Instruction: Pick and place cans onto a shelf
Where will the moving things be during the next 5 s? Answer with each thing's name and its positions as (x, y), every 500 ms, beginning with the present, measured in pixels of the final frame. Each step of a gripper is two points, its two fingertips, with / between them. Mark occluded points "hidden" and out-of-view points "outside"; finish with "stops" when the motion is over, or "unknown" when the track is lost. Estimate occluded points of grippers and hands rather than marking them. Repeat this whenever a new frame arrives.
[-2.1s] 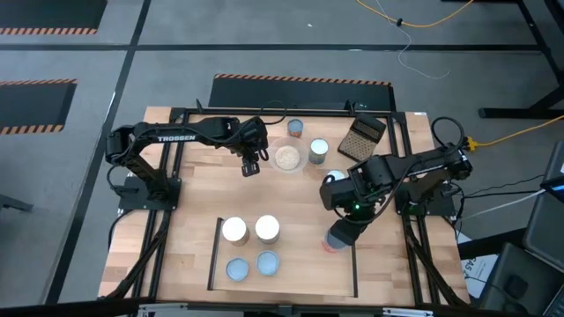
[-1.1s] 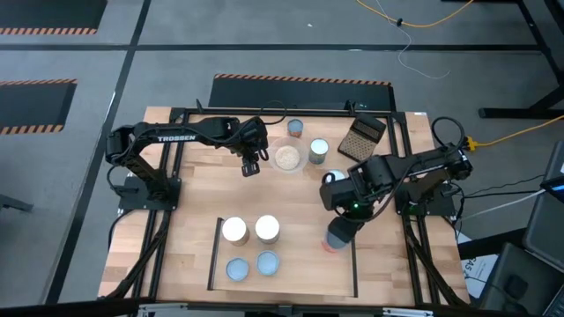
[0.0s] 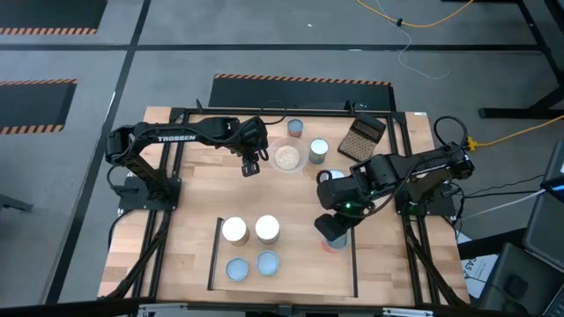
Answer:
robot's left gripper: (257, 151)/(259, 158) (257, 151)/(259, 158) (259, 151)/(260, 157) (260, 150)/(261, 157) (259, 147)/(260, 153) (251, 135)/(253, 142) (231, 139)/(232, 147) (218, 147)/(219, 155) stops
robot's right gripper: (332, 238)/(341, 232) (321, 233)/(331, 230) (317, 237)/(327, 233) (319, 237)/(329, 234) (321, 239)/(331, 236) (323, 240)/(332, 237) (324, 241)/(332, 238) (330, 250)/(338, 246) (328, 250)/(336, 246) stops

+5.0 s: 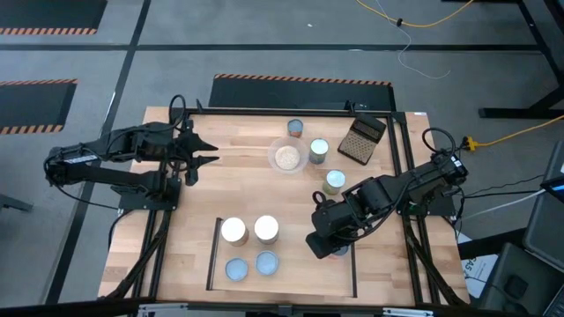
red can with blue-grey lid: (337, 246) (337, 246) (337, 246) (337, 246) (337, 246) (337, 246) (337, 246) (336, 246) (335, 246) hidden (303, 253)
robot's right gripper: (327, 253)/(334, 249) (328, 255)/(335, 251) (334, 256)/(340, 253) (335, 252)/(339, 250) (335, 253)/(342, 249) (323, 252)/(330, 248) (322, 248)/(329, 244) (323, 246)/(330, 242) (322, 247)/(329, 243) (326, 244)/(327, 244) (307, 253)/(308, 252)

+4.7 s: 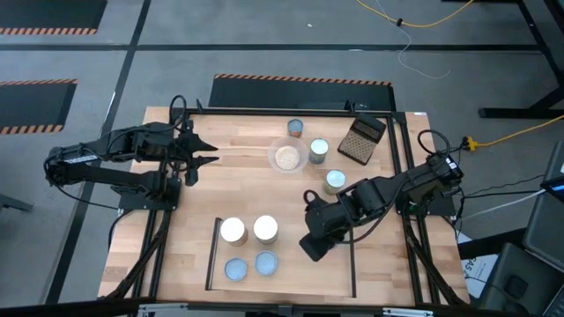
red can with blue-grey lid: hidden (303, 253) (296, 270) stops
robot's left gripper: (219, 150)/(220, 157) (219, 150)/(220, 157) (219, 150)/(220, 157) (219, 150)/(220, 157) (219, 150)/(219, 157) (219, 150)/(219, 157) (219, 150)/(219, 157) (219, 150)/(220, 157) (233, 149)/(234, 157) (265, 150)/(265, 157) (273, 147)/(274, 155)
robot's right gripper: (319, 246)/(319, 246) (307, 260)/(307, 260) (299, 278)/(299, 278) (303, 277)/(303, 276) (302, 277)/(303, 276) (302, 278)/(303, 275) (302, 278)/(303, 275) (306, 280)/(307, 277) (325, 214)/(325, 210) (322, 170)/(321, 167) (317, 154)/(317, 151)

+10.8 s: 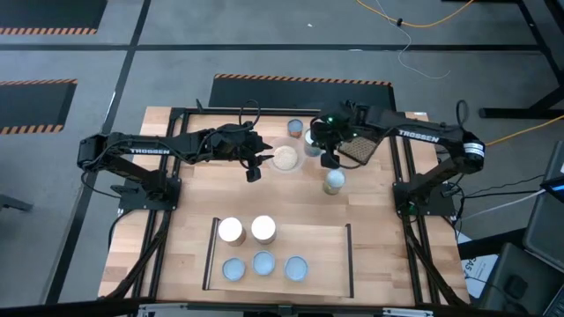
green can with white top: (313, 144) (307, 178) (301, 213) (297, 235) stops
robot's left gripper: (273, 148)/(274, 155) (273, 148)/(274, 155) (273, 148)/(274, 155) (273, 148)/(274, 155) (273, 148)/(274, 155) (273, 148)/(274, 155) (273, 148)/(274, 155) (273, 148)/(274, 155) (267, 140)/(268, 148) (227, 142)/(228, 150) (222, 154)/(223, 162)
robot's right gripper: (313, 147)/(313, 147) (304, 191)/(304, 191) (308, 231)/(308, 231) (305, 242)/(305, 242) (305, 249)/(305, 248) (306, 249)/(304, 247) (307, 251)/(303, 246) (308, 249)/(304, 244) (304, 212)/(301, 206) (302, 147)/(302, 142) (295, 131)/(295, 127)

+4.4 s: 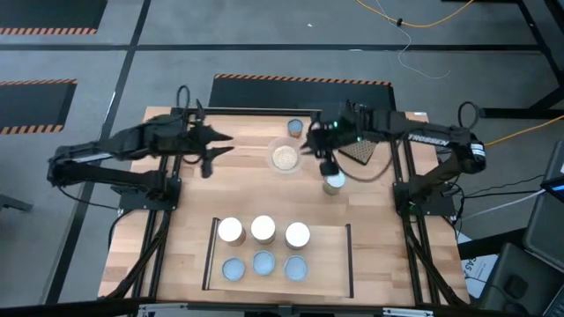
robot's left gripper: (234, 139)/(235, 147) (222, 153)/(222, 160) stops
robot's right gripper: (301, 156)/(300, 151) (297, 133)/(297, 128) (296, 131)/(297, 127) (297, 131)/(298, 127) (297, 131)/(298, 127) (297, 132)/(298, 128) (297, 131)/(298, 127) (294, 133)/(296, 129) (295, 132)/(297, 128) (291, 135)/(293, 132) (291, 138)/(293, 135)

